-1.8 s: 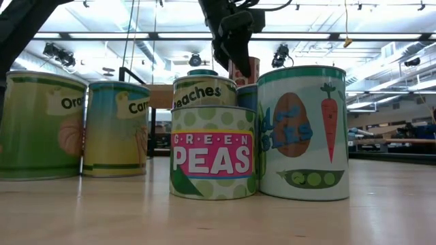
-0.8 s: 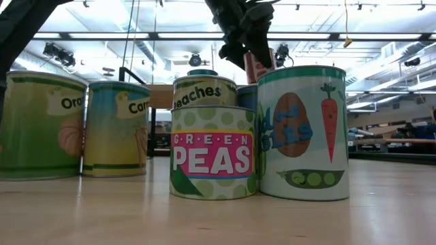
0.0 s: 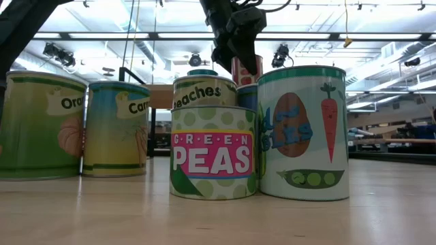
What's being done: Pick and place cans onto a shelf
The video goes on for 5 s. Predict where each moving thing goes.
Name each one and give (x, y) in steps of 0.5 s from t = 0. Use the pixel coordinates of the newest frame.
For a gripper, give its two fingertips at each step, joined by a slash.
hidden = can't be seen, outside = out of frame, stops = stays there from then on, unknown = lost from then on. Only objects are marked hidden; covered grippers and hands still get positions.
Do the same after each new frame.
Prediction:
robot's left gripper: (242, 83)/(254, 75) (237, 82)/(251, 71) (240, 62)/(254, 48) (241, 54)/(259, 35) (244, 52)/(265, 29) (234, 49)/(254, 22) (222, 12)/outside outside outside outside outside

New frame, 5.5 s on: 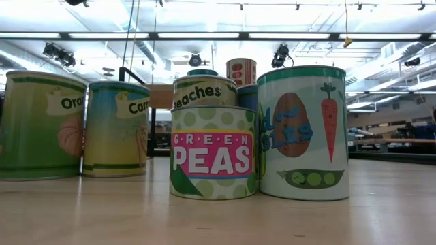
dotted green peas can: (213, 152) (213, 152) (213, 152) (213, 152) (213, 152) (213, 152) (213, 152) (213, 152) (213, 152) (227, 152) (243, 152)
white mixed vegetables can: (303, 133) (303, 133) (303, 133) (303, 133) (303, 133) (303, 133) (303, 133) (303, 133) (303, 133) (313, 133) (326, 133)
robot's right gripper: outside outside/(176, 10) (195, 29)/(223, 80) outside/(202, 31) outside/(224, 36) (178, 56)/(231, 90) (186, 83)/(236, 104) (198, 42)/(251, 77) (172, 57)/(215, 98) (216, 109)/(232, 127) (292, 103)/(280, 117)

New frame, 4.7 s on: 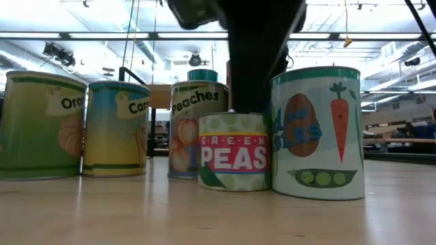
dotted green peas can: (234, 152) (249, 152) (250, 152) (250, 152) (237, 154) (225, 156) (225, 156) (227, 156) (230, 136) (228, 85) (246, 43)
white mixed vegetables can: (317, 133) (332, 133) (332, 133) (332, 133) (334, 133) stops
robot's right gripper: (245, 113)/(251, 127) (269, 87)/(266, 105) (242, 112)/(257, 118) (251, 129)/(260, 130) (237, 96)/(248, 123) outside/(206, 82) (177, 41)/(166, 78) (235, 106)/(194, 122) (231, 141)/(196, 143) (189, 83)/(178, 108) (254, 31)/(234, 56)

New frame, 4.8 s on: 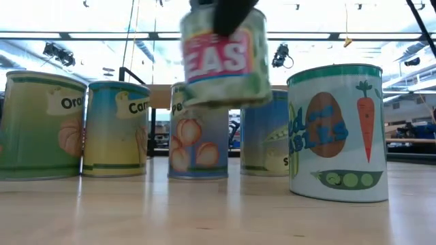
dotted green peas can: (226, 57) (269, 26) (272, 41) (273, 60) (273, 73) stops
robot's right gripper: (220, 41)/(204, 70) (273, 13)/(253, 36) (277, 27)/(267, 36) (279, 68)/(272, 72) (269, 71)/(264, 76) (269, 71)/(265, 79) (261, 46)/(259, 55) (251, 12)/(252, 32) outside/(248, 0) outside/(260, 15) outside/(292, 30)

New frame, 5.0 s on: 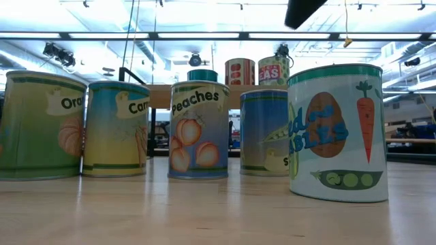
white mixed vegetables can: (337, 133) (337, 133) (337, 133) (337, 133) (337, 133) (339, 132) (341, 116) (322, 54) (326, 19) (326, 19) (314, 31)
robot's right gripper: outside/(291, 31) outside/(324, 44) outside/(304, 51) (357, 52)/(286, 93) (374, 105)/(291, 125) (388, 153)/(309, 155) (389, 153)/(324, 159) (348, 65)/(310, 90) (346, 6)/(318, 37) (337, 18)/(322, 39) (319, 36)/(309, 47)

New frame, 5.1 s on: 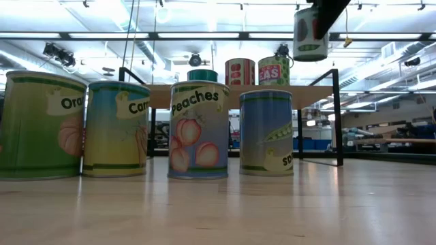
red and white tomato can: (240, 73) (240, 73) (238, 73) (233, 73) stops
dotted green peas can: (274, 71) (274, 71) (270, 71) (265, 72) stops
white mixed vegetables can: (311, 34) (311, 50) (305, 61) (299, 63) (295, 65) stops
robot's left gripper: outside outside outside outside outside outside (137, 2)/outside (145, 21)/(147, 2) (132, 5)/outside (130, 0)/outside outside
robot's right gripper: (317, 40)/(308, 50) (318, 56)/(309, 65) (310, 68)/(301, 76) (302, 73)/(295, 80) (300, 74)/(292, 81) (301, 75)/(292, 83) (302, 66)/(294, 75) (301, 43)/(296, 55) outside/(276, 14) (240, 6)/(234, 32) (253, 75)/(233, 91)

